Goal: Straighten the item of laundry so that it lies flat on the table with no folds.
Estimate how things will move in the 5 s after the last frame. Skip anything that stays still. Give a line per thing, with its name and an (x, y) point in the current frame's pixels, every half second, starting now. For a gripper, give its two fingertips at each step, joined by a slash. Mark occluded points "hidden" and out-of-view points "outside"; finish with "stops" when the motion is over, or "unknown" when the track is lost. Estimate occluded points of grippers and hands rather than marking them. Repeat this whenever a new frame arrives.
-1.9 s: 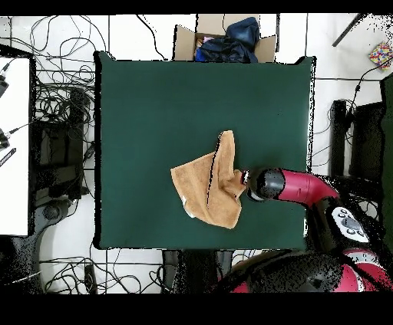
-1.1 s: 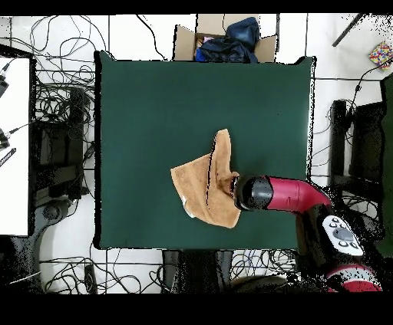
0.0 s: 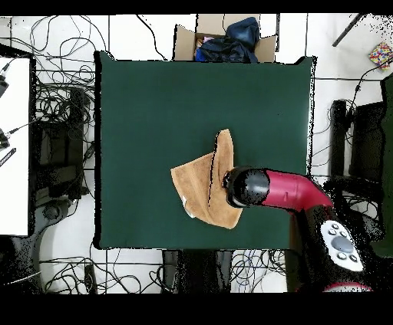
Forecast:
tan towel: (209, 184) (209, 183) (208, 183) (209, 183) (209, 183) (209, 183) (209, 183) (209, 183) (206, 182) (186, 179) (171, 177)
gripper: (232, 181)/(243, 183) (209, 180)/(219, 181) (192, 175)/(202, 177) (176, 175)/(186, 176) (170, 176)/(180, 177) (174, 175)/(180, 175) (178, 174)/(178, 174) (178, 174)/(178, 174) (172, 174)/(172, 174) (140, 177)/(140, 177) (116, 184)/(116, 184)

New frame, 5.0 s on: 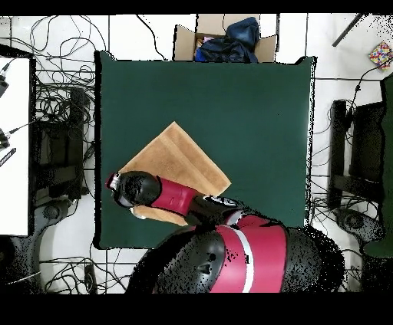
tan towel: (171, 177) (165, 178) (161, 178) (161, 178) (161, 178) (161, 178) (162, 178) (164, 177) (165, 176) (169, 162) (173, 148)
gripper: (116, 184)/(116, 184) (106, 188)/(106, 188) (101, 189)/(111, 191) (120, 180)/(132, 182) (145, 150)/(156, 154) (164, 140)/(174, 143) (166, 138)/(176, 142) (176, 140)/(176, 140) (176, 139)/(176, 139) (180, 123)/(180, 123) (187, 108)/(189, 108)

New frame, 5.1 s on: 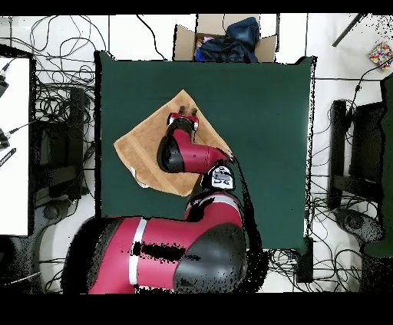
gripper: (185, 107)/(190, 108) (184, 117)/(194, 119) (184, 119)/(195, 122) (188, 135)/(200, 139) (196, 165)/(205, 171) (189, 188)/(194, 197) (178, 199)/(183, 209) (192, 182)/(196, 192) (183, 180)/(188, 189) (161, 186)/(166, 195) (156, 188)/(160, 197)

